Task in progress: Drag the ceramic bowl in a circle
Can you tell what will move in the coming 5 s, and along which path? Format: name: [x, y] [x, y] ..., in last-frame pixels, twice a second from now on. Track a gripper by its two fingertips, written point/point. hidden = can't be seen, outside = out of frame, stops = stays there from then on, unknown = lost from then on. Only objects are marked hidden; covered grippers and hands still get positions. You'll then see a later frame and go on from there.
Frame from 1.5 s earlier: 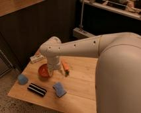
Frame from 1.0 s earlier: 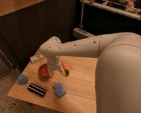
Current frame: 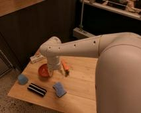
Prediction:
red ceramic bowl: [46, 71] [46, 71] [46, 71] [46, 71] [46, 71] [46, 71] [45, 71] [44, 72] [42, 72] [40, 70] [41, 64]
robot's right gripper: [49, 74]/[63, 73] [49, 74]/[63, 73] [49, 75]/[63, 73] [48, 72]/[61, 71] [45, 68]/[57, 67] [45, 70]/[57, 69] [47, 73]/[58, 73] [49, 74]/[53, 74] [49, 72]/[50, 72] [46, 70]/[47, 70] [47, 64]/[48, 64]

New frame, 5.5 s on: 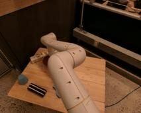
red ceramic bowl: [49, 61] [56, 64] [56, 71] [52, 77] [43, 80] [37, 79] [34, 77] hidden hidden hidden [43, 62]
robot's right gripper: [56, 62]/[57, 61] [63, 63]/[64, 62] [62, 70]/[63, 70] [59, 76]/[60, 76] [50, 77]/[51, 77] [44, 76]/[45, 76] [39, 73]/[39, 72] [36, 69]/[37, 68] [40, 64]/[41, 63] [47, 61]/[48, 61] [53, 59]/[54, 59]

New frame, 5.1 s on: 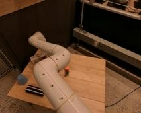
red ceramic bowl: [43, 62] [53, 67] [54, 69] [51, 76] [46, 81] [40, 82] [34, 79] [31, 74] hidden hidden hidden
black and white striped block: [35, 91] [35, 91] [35, 91] [35, 91] [35, 91] [33, 92] [32, 92] stops
robot's right gripper: [54, 59]/[55, 58] [57, 62]/[58, 62] [61, 67]/[62, 67] [57, 73]/[58, 72] [52, 79]/[53, 79] [46, 79]/[47, 78] [41, 75]/[42, 74] [38, 70]/[39, 70] [36, 67]/[36, 67] [47, 60]/[48, 59] [51, 58]/[52, 58]

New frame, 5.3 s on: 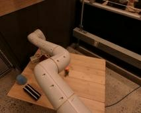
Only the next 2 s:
red ceramic bowl: [45, 60] [51, 59] [54, 62] [55, 67] [55, 71]
robot's right gripper: [51, 58]/[52, 58] [58, 58]/[58, 57] [60, 60]/[61, 60] [61, 66]/[62, 65] [61, 70]/[61, 69]

